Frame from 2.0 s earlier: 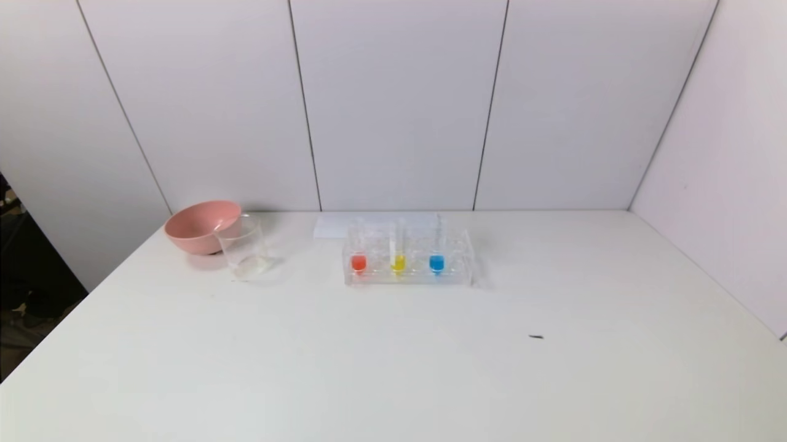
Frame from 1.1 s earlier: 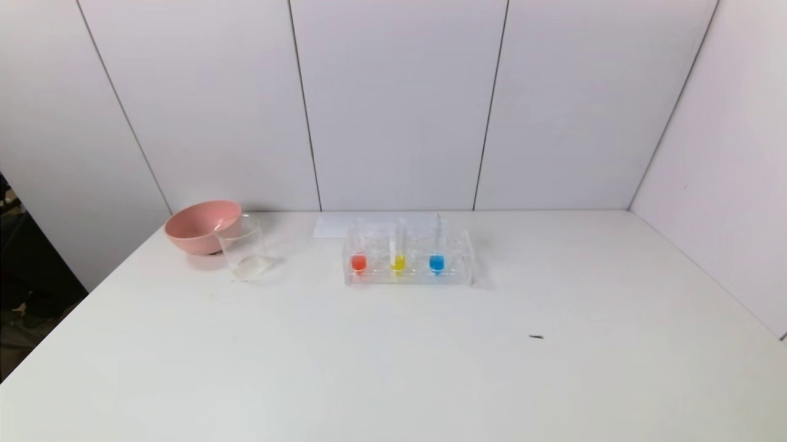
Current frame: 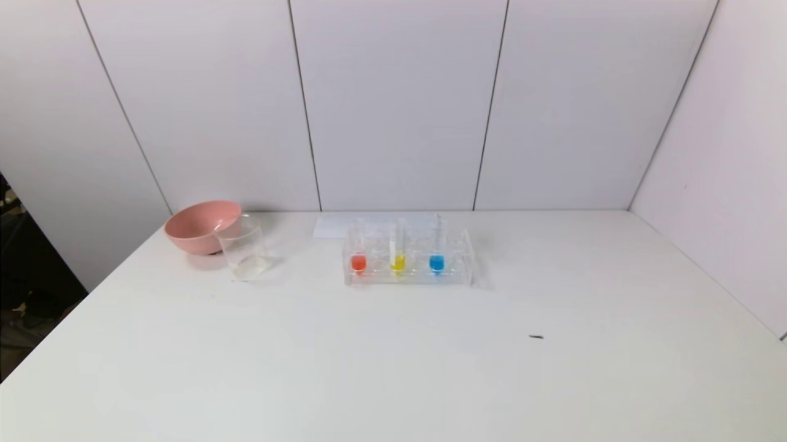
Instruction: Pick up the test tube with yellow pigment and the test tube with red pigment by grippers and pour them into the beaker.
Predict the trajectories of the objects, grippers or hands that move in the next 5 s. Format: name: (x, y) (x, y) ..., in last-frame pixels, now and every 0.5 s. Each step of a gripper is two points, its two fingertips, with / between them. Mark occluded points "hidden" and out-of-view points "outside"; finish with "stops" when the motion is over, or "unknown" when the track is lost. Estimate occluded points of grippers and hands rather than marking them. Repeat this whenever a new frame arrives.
robot's left gripper: outside outside outside outside outside outside/(26, 273) (40, 203)/(117, 218) (93, 201)/(163, 215) (106, 208)/(173, 221) (156, 204)/(217, 219) (210, 214)/(265, 231)

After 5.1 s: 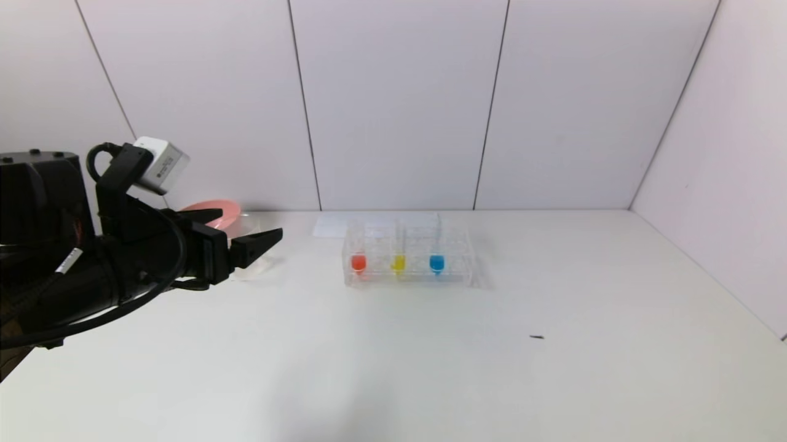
robot's left gripper: (215, 216)/(270, 232) (256, 224)/(311, 239) (288, 237)/(341, 252) (304, 246)/(355, 260) (316, 242)/(365, 255) (327, 239)/(373, 252) (330, 237)/(376, 248) (329, 236)/(375, 246) (329, 237)/(375, 247) (338, 240)/(370, 247) (348, 243)/(359, 246)

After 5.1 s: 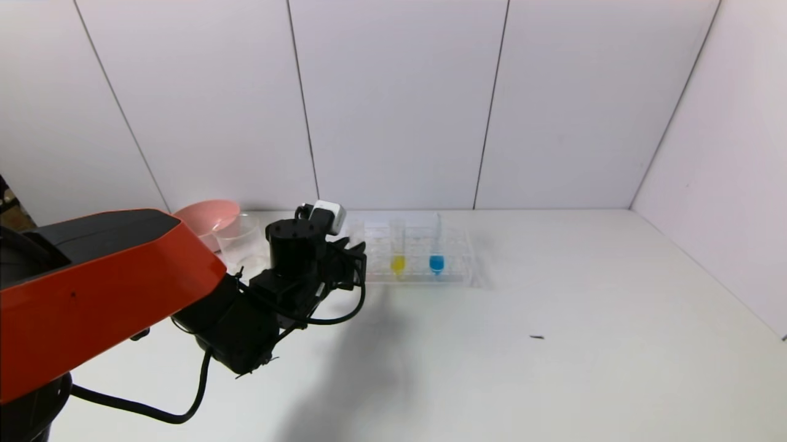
test tube with red pigment: (357, 248) (355, 243) (353, 235) (349, 222) (341, 207) (321, 192) (289, 176) (259, 164) (233, 163) (204, 166) (184, 170)
robot's left gripper: (348, 243)/(359, 245) (347, 242)/(358, 245) (344, 232)/(354, 235) (341, 218)/(352, 221) (335, 206)/(347, 208) (316, 188)/(328, 191) (278, 172)/(291, 174) (248, 160)/(262, 162) (221, 159)/(234, 160) (195, 164)/(208, 165) (173, 167)/(186, 168)

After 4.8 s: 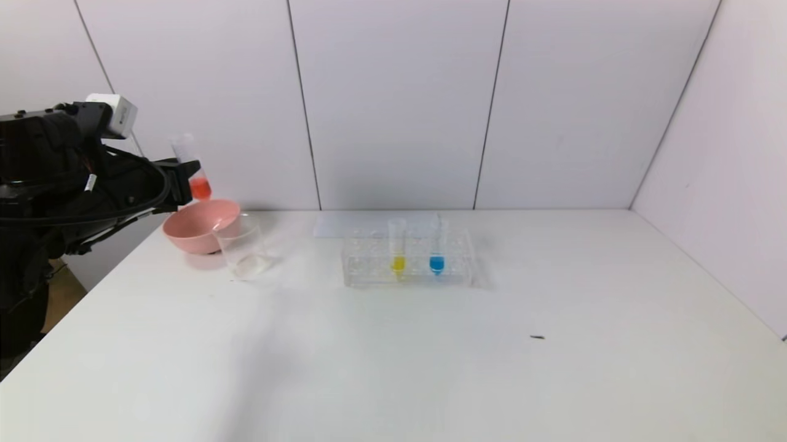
test tube with red pigment: (191, 167) (174, 174) (171, 179) (168, 184) (169, 190) (176, 191) (185, 190) (192, 189) (197, 188) (199, 187) (191, 187)
robot's left gripper: (180, 165)/(193, 166) (163, 172)/(176, 173) (151, 179)/(164, 179) (155, 183)/(168, 184) (158, 189)/(171, 189) (166, 190)/(179, 191) (174, 188)/(186, 189) (181, 187)/(192, 188) (188, 185)/(199, 187) (190, 184)/(201, 186) (179, 184)/(190, 186)

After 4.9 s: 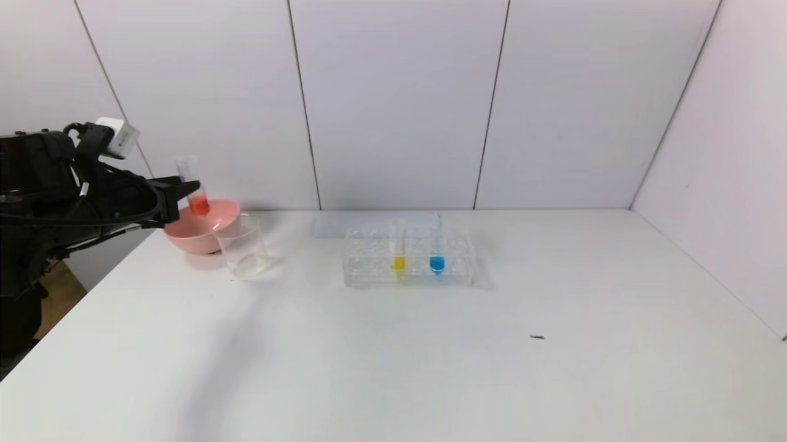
test tube with red pigment: (193, 187) (185, 188) (180, 191) (180, 194) (181, 198) (180, 203) (180, 209) (180, 212) (178, 217) stops
robot's left gripper: (183, 183)/(194, 185) (172, 185)/(183, 187) (169, 185)/(180, 188) (172, 188)/(182, 192) (171, 190)/(182, 195) (172, 197)/(182, 203) (172, 201)/(181, 208) (172, 207)/(180, 215) (172, 209)/(178, 218) stops

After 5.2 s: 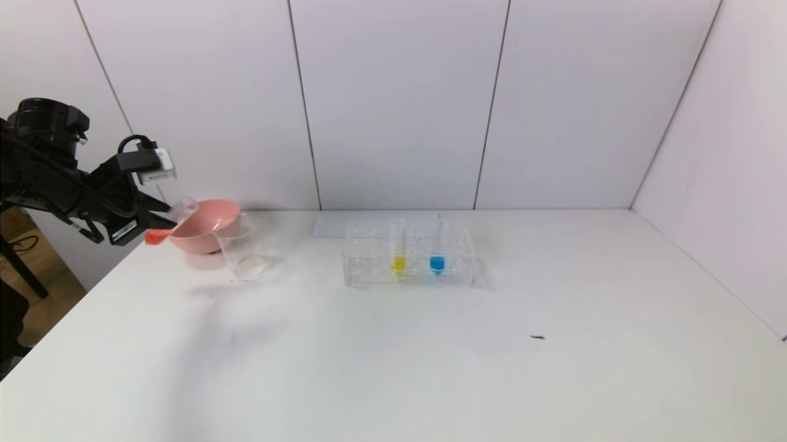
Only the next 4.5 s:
robot's left gripper: (168, 213)/(172, 223) (167, 206)/(171, 216) (170, 204)/(174, 214) (178, 206)/(181, 216) (178, 211)/(181, 221) (178, 211)/(180, 222) (186, 210)/(187, 221) (180, 216)/(181, 226) (188, 213)/(188, 224) (188, 213)/(188, 224)

